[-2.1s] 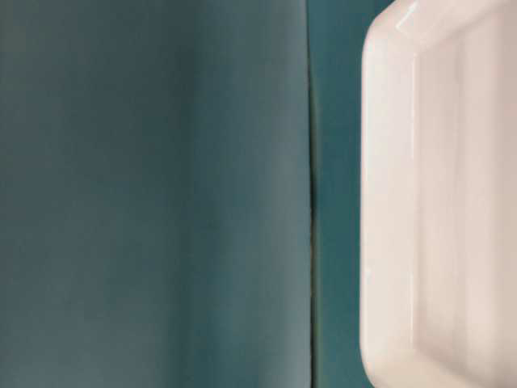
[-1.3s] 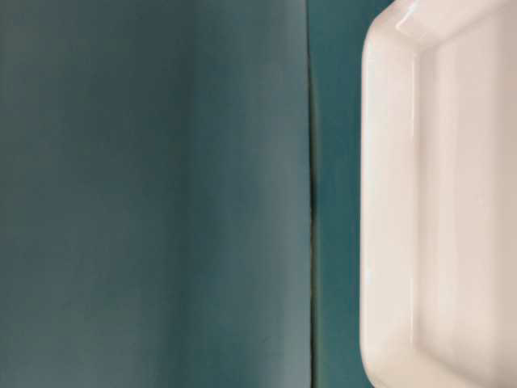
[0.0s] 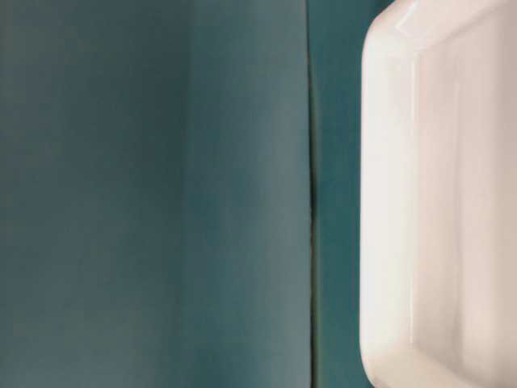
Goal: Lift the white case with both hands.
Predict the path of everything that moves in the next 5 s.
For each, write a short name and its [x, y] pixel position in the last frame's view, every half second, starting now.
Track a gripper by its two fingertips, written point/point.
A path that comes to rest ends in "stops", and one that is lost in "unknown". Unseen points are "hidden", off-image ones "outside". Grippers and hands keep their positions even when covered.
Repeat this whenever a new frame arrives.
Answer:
white plastic case: [454, 196] [454, 196] [454, 196] [454, 196] [454, 196] [454, 196] [454, 196] [452, 200] [455, 200] [447, 196] [399, 191]
right gripper: outside outside outside outside [374, 5]/[366, 4] [379, 10]/[369, 10] [393, 5]/[385, 3] outside [427, 3]/[420, 1] outside outside

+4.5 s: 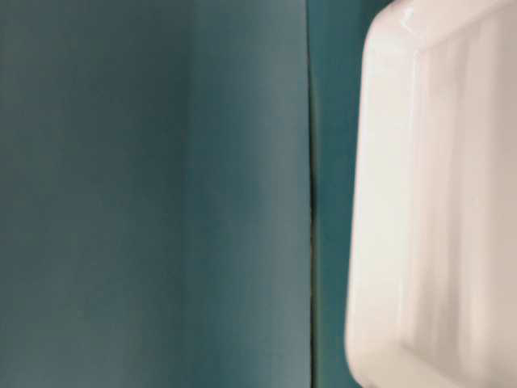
white plastic case: [448, 196] [400, 191] [353, 186] [297, 181] [208, 178] [107, 173] [44, 172] [10, 168] hidden hidden hidden

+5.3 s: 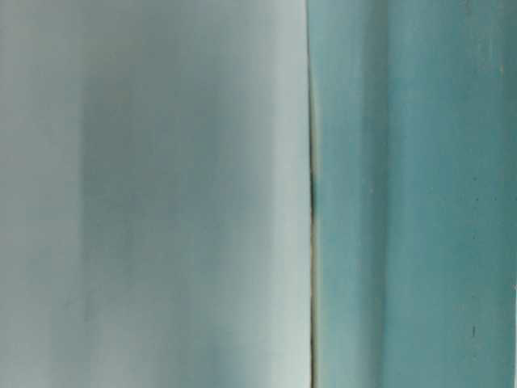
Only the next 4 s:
white plastic case: hidden [84, 182] [312, 187] [386, 180] [429, 186] [441, 188] [451, 188] [454, 190] [453, 198]
left gripper: outside outside outside [333, 382]/[316, 386] [395, 386]/[388, 386] outside [424, 386]/[383, 386] [428, 382]/[389, 386] outside

